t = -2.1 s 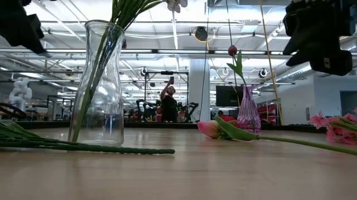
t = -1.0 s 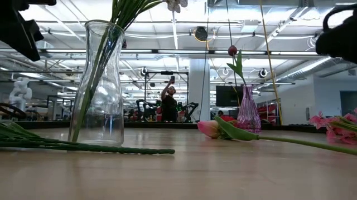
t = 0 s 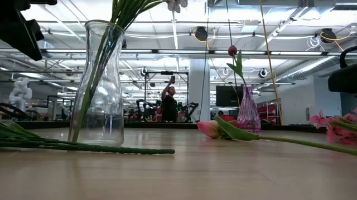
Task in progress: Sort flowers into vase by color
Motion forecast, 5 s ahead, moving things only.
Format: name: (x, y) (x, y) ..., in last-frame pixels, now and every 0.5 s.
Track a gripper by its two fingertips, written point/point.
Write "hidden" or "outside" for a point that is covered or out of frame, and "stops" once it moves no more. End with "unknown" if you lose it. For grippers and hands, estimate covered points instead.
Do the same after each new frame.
pink flower bunch: (339, 128) (332, 126) (315, 116) (309, 111) (301, 82) (292, 47) (284, 12) hidden (94, 2) (102, 15) (102, 36)
robot's left gripper: (37, 58)/(29, 49) (39, 57)/(31, 49) (39, 57)/(31, 49) (40, 55)/(32, 46) (44, 35)/(34, 22) outside outside outside outside outside outside
robot's right gripper: outside outside outside outside (320, 95)/(321, 96) (274, 17)/(274, 18) outside outside outside outside outside

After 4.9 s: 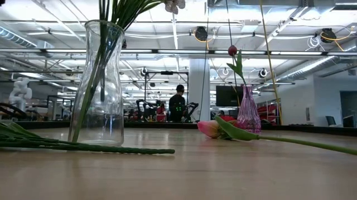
pink flower bunch: (104, 33) (97, 44) stops
red flower bunch: (47, 141) (46, 143) (46, 143) (46, 143) (46, 143) (46, 143) (46, 143) (45, 144) (25, 134) (16, 114) (24, 88)
clear glass vase: (99, 87) (89, 86) (84, 86) (81, 86) stops
pale pinkish-white flower bunch: (114, 38) (105, 34) (103, 34) stops
robot's left gripper: outside outside outside outside outside (23, 13)/outside outside outside outside outside (16, 77)/(16, 77)
robot's right gripper: outside outside outside outside outside outside outside outside outside outside outside/(256, 1)

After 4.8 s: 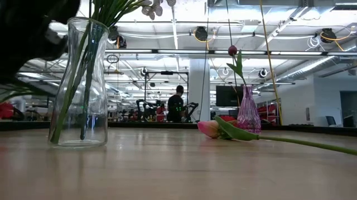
red flower bunch: (20, 93) (31, 79) (86, 54) (130, 36) (136, 36) (137, 35) (139, 34) (141, 33) (141, 36) (142, 39) hidden
robot's left gripper: outside (41, 77)/(41, 77) (98, 59)/(98, 58) (136, 30)/(136, 29) (147, 34)/(147, 34) (148, 33)/(148, 33) (148, 30)/(149, 30) (149, 29)/(149, 28) (148, 34)/(150, 30) (138, 27)/(141, 19) outside
robot's right gripper: outside (266, 26)/(269, 30) (233, 33)/(235, 35) (202, 15)/(202, 15) (184, 25)/(183, 22) (167, 23)/(166, 20) (162, 38)/(159, 29) (159, 34)/(159, 31) (160, 38)/(160, 38) (160, 36)/(160, 36) (195, 0)/outside

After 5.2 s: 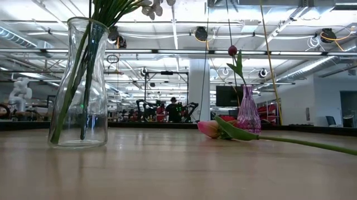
red flower bunch: hidden (259, 4) (255, 14) (248, 29) (241, 45) (238, 56) (241, 55) (244, 52) (250, 48) (244, 57) (243, 56)
robot's left gripper: outside outside (110, 11)/(111, 4) (119, 34)/(120, 26) stops
robot's right gripper: outside (260, 15)/(260, 15) (250, 34)/(250, 35) (242, 44)/(242, 44) (236, 68)/(236, 68) (238, 81)/(239, 82) (233, 82)/(238, 83) (233, 63)/(240, 66) (240, 57)/(246, 61) (236, 63)/(243, 64) (237, 70)/(243, 72)

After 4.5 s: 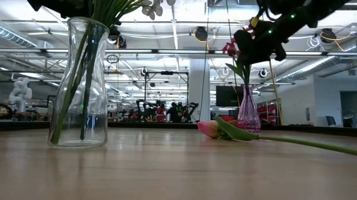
robot's left gripper: (119, 33)/(120, 24) (118, 34)/(119, 25) (118, 34)/(119, 25) (118, 34)/(119, 25) (117, 33)/(117, 24) (116, 36)/(116, 26) (114, 37)/(114, 28) (105, 47)/(105, 38) (97, 53)/(97, 44) (93, 61)/(96, 53) (95, 61)/(98, 54)
robot's right gripper: (236, 63)/(243, 64) (237, 70)/(243, 72) (241, 46)/(247, 49) (245, 57)/(251, 59) (253, 53)/(258, 57) (269, 44)/(275, 48) (280, 42)/(289, 48) (271, 41)/(281, 53) (292, 96)/(303, 106) (266, 106)/(277, 115) (231, 107)/(241, 112)

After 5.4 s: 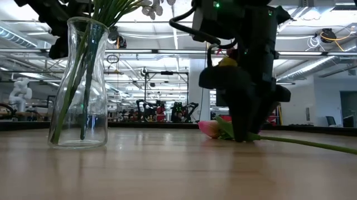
pink flower bunch: (94, 44) (94, 44) (94, 44) (94, 44) (94, 44) (94, 44) (86, 46) stops
pink tulip: (254, 136) (272, 87) (290, 38) (301, 9) hidden hidden (83, 14) (83, 28) (83, 45) (81, 59) (79, 65)
robot's left gripper: (92, 60)/(96, 52) (88, 56)/(93, 48) (90, 57)/(95, 49) (88, 63)/(93, 55) (84, 63)/(88, 54) (74, 63)/(76, 53) (68, 64)/(68, 55) (62, 65)/(61, 55) stops
robot's right gripper: (246, 148)/(255, 147) (278, 124)/(278, 123) (285, 40)/(285, 40) outside outside outside outside outside outside outside outside

